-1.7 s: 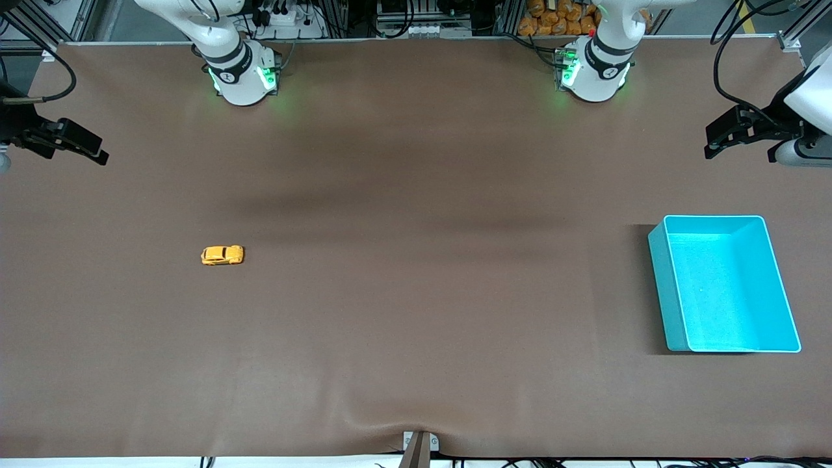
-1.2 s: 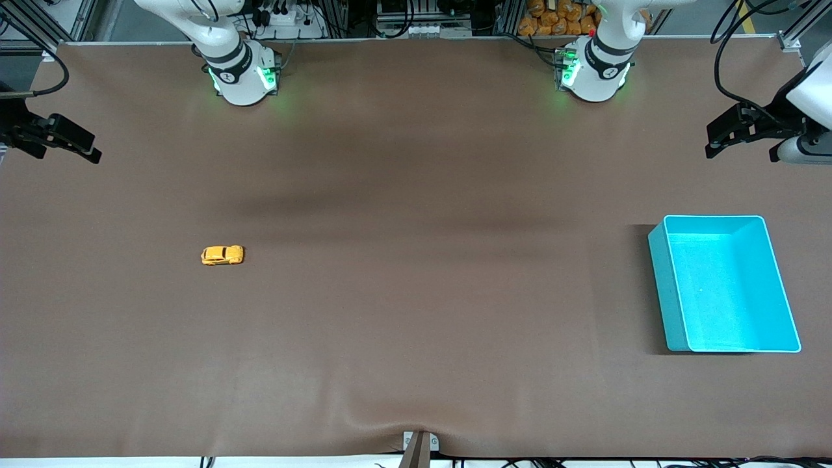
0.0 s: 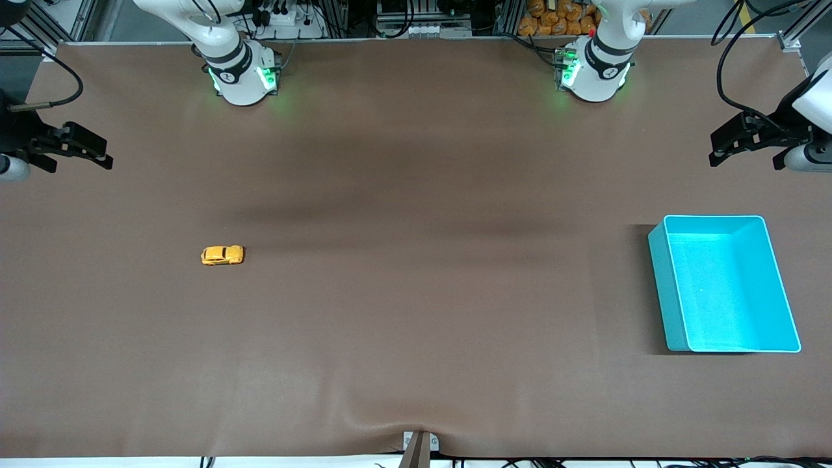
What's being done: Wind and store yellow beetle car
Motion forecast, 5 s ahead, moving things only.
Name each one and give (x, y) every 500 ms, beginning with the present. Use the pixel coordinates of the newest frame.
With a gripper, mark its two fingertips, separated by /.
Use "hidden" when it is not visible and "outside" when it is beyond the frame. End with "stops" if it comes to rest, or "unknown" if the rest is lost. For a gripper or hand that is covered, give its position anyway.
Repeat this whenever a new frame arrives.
yellow beetle toy car: (222, 255) (222, 255) (222, 255) (222, 255) (222, 255) (222, 255) (222, 255) (222, 255) (219, 255) (209, 255) (193, 256)
robot's right gripper: (58, 168)/(110, 164) (96, 203)/(143, 184) (128, 225)/(167, 200) (151, 249)/(178, 215) (195, 267)/(204, 231) (214, 263)/(217, 236) (217, 266)/(219, 243) (221, 265)/(223, 243) (219, 261)/(221, 247) (210, 261)/(213, 247) (192, 262)/(195, 248)

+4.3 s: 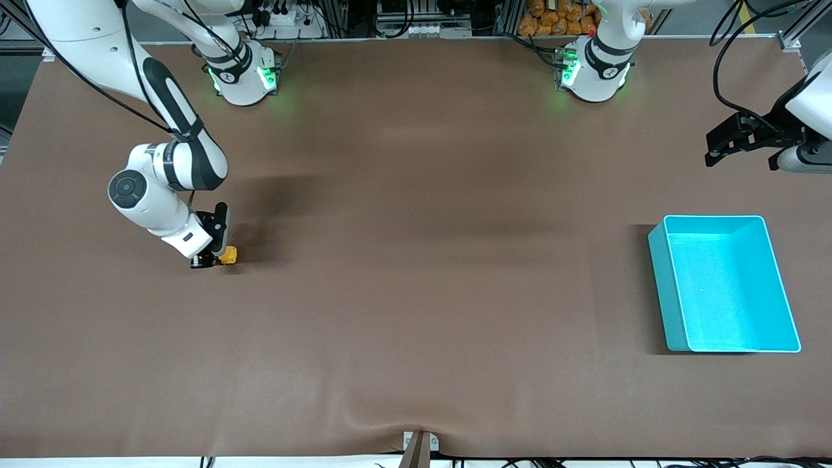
yellow beetle toy car: (216, 255) (200, 256) (183, 256) (158, 256) (132, 255) (114, 252) (146, 255) (288, 274) (504, 292) (618, 294) (615, 294)
robot's right gripper: (216, 261)/(218, 247) (200, 262)/(203, 248) (182, 262)/(185, 248) (156, 262)/(160, 248) (128, 261)/(132, 248) (104, 260)/(109, 246) (99, 264)/(106, 232) (87, 269)/(95, 236) (83, 281)/(90, 246) (50, 281)/(61, 241) outside/(19, 213)

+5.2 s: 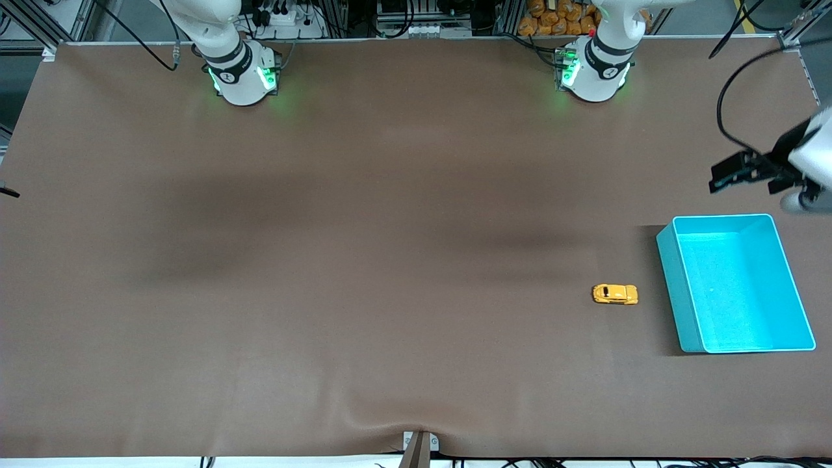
yellow beetle toy car: (615, 294) (615, 294) (615, 294) (615, 294) (615, 294) (615, 294) (616, 295) (620, 298) (639, 297) (719, 278) (755, 276)
robot's left gripper: (713, 188)/(767, 189) (676, 240)/(721, 232) (655, 271)/(689, 251) (636, 296)/(654, 266) (629, 309)/(632, 274) (614, 314)/(614, 280) (611, 312)/(611, 280) (610, 306)/(610, 289) (632, 305)/(635, 288) (706, 285)/(717, 269) (743, 279)/(758, 268)
robot's right gripper: outside/(16, 197) (9, 197)/(60, 168) (64, 175)/(118, 165) (80, 162)/(133, 158) (63, 146)/(115, 146) (45, 134)/(96, 137) (35, 130)/(87, 134) (31, 129)/(84, 132) (18, 127)/(73, 131) (9, 130)/(64, 134) (5, 132)/(61, 136)

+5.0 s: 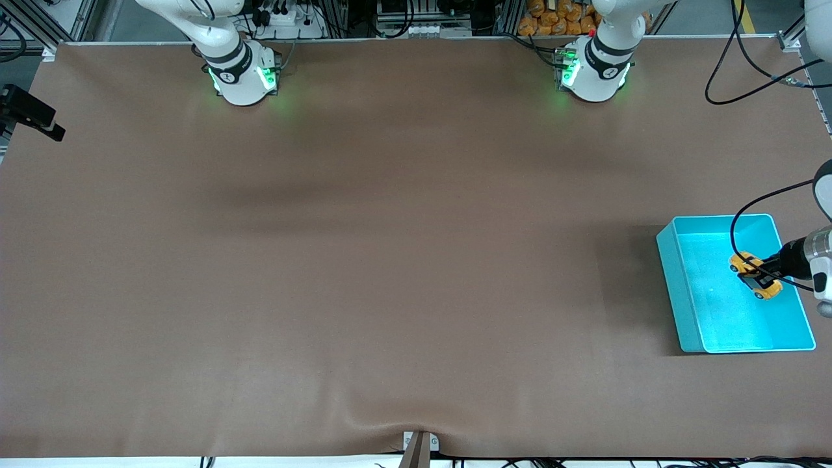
yellow beetle toy car: (755, 276) (748, 285) (736, 287) (725, 289) (716, 291) stops
robot's left gripper: (743, 279)/(758, 268) (735, 285)/(753, 280) (726, 292)/(744, 289) (712, 289)/(729, 288) (708, 294)/(744, 291) (731, 275)/(775, 274) (720, 229)/(773, 228) (698, 180)/(755, 178) (702, 156)/(758, 155) (716, 151)/(771, 149) (714, 150)/(770, 148)

